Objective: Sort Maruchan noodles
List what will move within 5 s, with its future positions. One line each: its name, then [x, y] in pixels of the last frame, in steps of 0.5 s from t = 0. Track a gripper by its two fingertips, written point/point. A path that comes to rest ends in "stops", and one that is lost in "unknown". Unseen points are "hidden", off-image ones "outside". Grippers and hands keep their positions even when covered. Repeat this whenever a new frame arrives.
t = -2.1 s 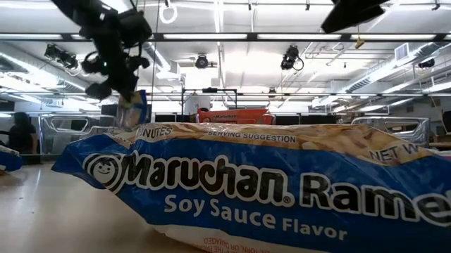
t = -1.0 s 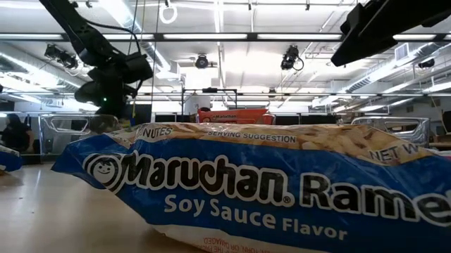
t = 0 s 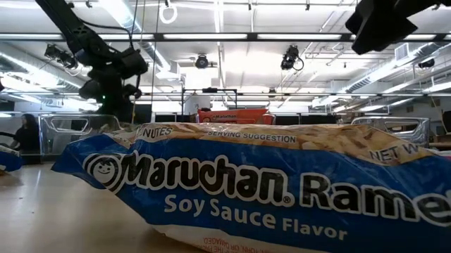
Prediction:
blue and yellow soy sauce ramen packet: [273, 187] [273, 187] [273, 187] [273, 187] [273, 187] [300, 191] [222, 145] [149, 108] [149, 137] [168, 138] [185, 150]
robot's left gripper: [113, 125]/[121, 119] [119, 105]/[128, 99] [162, 76]/[166, 68] [155, 124]/[159, 104] [183, 187]/[205, 139] [224, 189]/[237, 162] [202, 88]/[202, 88] [158, 77]/[158, 76] [129, 119]/[125, 119] [160, 101]/[157, 103] [154, 115]/[155, 118]
robot's right gripper: [397, 15]/[356, 51] outside/[353, 36] [381, 12]/[341, 36] [377, 40]/[337, 60] [396, 42]/[351, 65] [396, 47]/[350, 67] [399, 48]/[349, 65] [361, 45]/[326, 59] [361, 51]/[327, 65] stops

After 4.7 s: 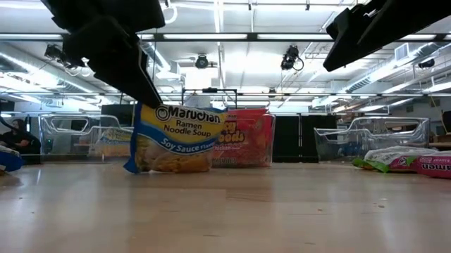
blue and yellow soy sauce ramen packet: [176, 138] [192, 157] [190, 159] [192, 158] [195, 158] [170, 135] [137, 106] [114, 98] [97, 104] [80, 110] [83, 129]
robot's left gripper: [162, 105]/[160, 107] [157, 119]/[158, 123] [170, 131]/[160, 149] [182, 136]/[177, 161] [186, 156]/[176, 175] [184, 159]/[182, 162] [134, 106]/[133, 106] [112, 57]/[112, 57] [94, 69]/[94, 69] [85, 96]/[84, 96] [87, 114]/[87, 114]
robot's right gripper: [361, 50]/[328, 68] [359, 47]/[326, 66] [354, 50]/[324, 67] [354, 50]/[324, 67] [354, 50]/[324, 67] [356, 49]/[325, 67] [357, 48]/[326, 66] [343, 48]/[316, 66] [317, 52]/[300, 69] stops

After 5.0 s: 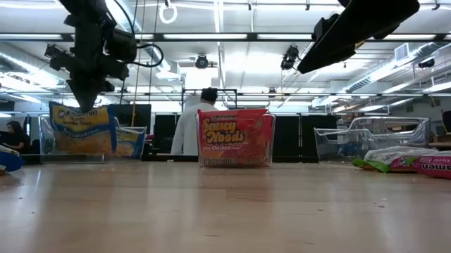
blue and yellow soy sauce ramen packet: [83, 129] [80, 136] [75, 137] [73, 138] [84, 139] [95, 140] [107, 140] [117, 139] stops
robot's left gripper: [87, 114]/[87, 114] [85, 120]/[85, 120] [80, 120]/[80, 120] [75, 127]/[75, 126] [71, 114]/[71, 114] [97, 120]/[96, 120] [109, 130]/[109, 130] [120, 127]/[121, 128] [122, 127]/[123, 128] [118, 124]/[120, 126] [113, 91]/[116, 88]
robot's right gripper: [319, 53]/[301, 70] [309, 58]/[295, 73] [304, 62]/[290, 75] [296, 70]/[284, 79] [296, 70]/[284, 79] [295, 70]/[284, 79] [296, 71]/[284, 80] [296, 71]/[284, 79] [298, 70]/[285, 79] stops

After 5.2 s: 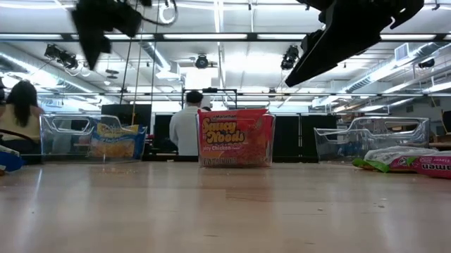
blue and yellow soy sauce ramen packet: [4, 159] [4, 159] [4, 159] [4, 159] [13, 159] [58, 161] [86, 162] [101, 161] [120, 151] [109, 126] [98, 102]
robot's left gripper: [92, 71]/[89, 62] outside outside outside outside [67, 138]/[86, 125] [13, 143]/[42, 126] [42, 180]/[76, 158] [112, 152]/[116, 149] [138, 82]/[138, 82] [110, 60]/[110, 60]
robot's right gripper: [300, 75]/[288, 84] [310, 82]/[297, 89] [341, 67]/[316, 79] [388, 48]/[344, 67] [411, 35]/[359, 62] [396, 38]/[349, 64] [400, 35]/[351, 64] [382, 40]/[340, 67] [389, 36]/[345, 66] [389, 31]/[344, 62] [351, 45]/[322, 69]

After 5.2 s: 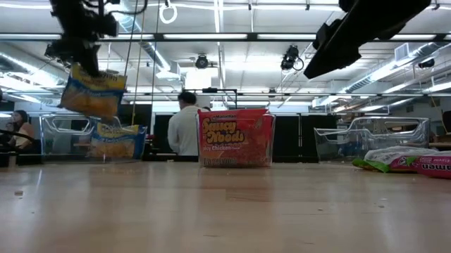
blue and yellow soy sauce ramen packet: [94, 92] [101, 121] [105, 138] [103, 139] stops
robot's left gripper: [98, 76]/[97, 76] [106, 112]/[105, 113] [107, 125]/[107, 125] [108, 116]/[105, 121] [118, 81]/[118, 84] [139, 30]/[133, 18] [119, 2]/outside [113, 4]/outside outside outside [194, 55]/[188, 45]
robot's right gripper: [329, 53]/[308, 75] [323, 57]/[303, 78] [322, 58]/[302, 78] [322, 55]/[302, 76] [306, 12]/[291, 36] outside outside outside outside outside [293, 115]/[293, 116]

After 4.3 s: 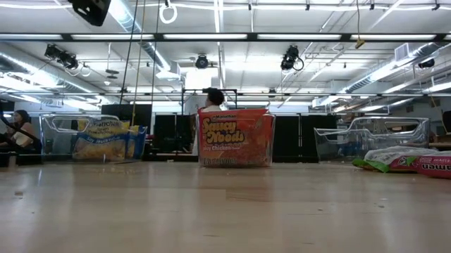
blue and yellow soy sauce ramen packet: hidden hidden hidden [293, 130] [271, 136] [263, 138] [249, 133] [241, 134] [233, 135] stops
robot's left gripper: outside [167, 27]/[156, 10] [248, 72]/[249, 72] [268, 114]/[268, 117] [247, 121]/[247, 120] [237, 123]/[237, 123] [224, 117]/[224, 117] [211, 119]/[211, 118] [210, 120]/[211, 119] [206, 123]/[206, 122] [194, 109]/[194, 102]
robot's right gripper: outside [322, 115]/[322, 116] [295, 114]/[294, 116] [302, 98]/[298, 104] [322, 77]/[313, 83] [309, 105]/[301, 112] [304, 131]/[299, 131] [307, 121]/[300, 122] [285, 109]/[281, 113] [304, 118]/[304, 118] [301, 117]/[300, 117]

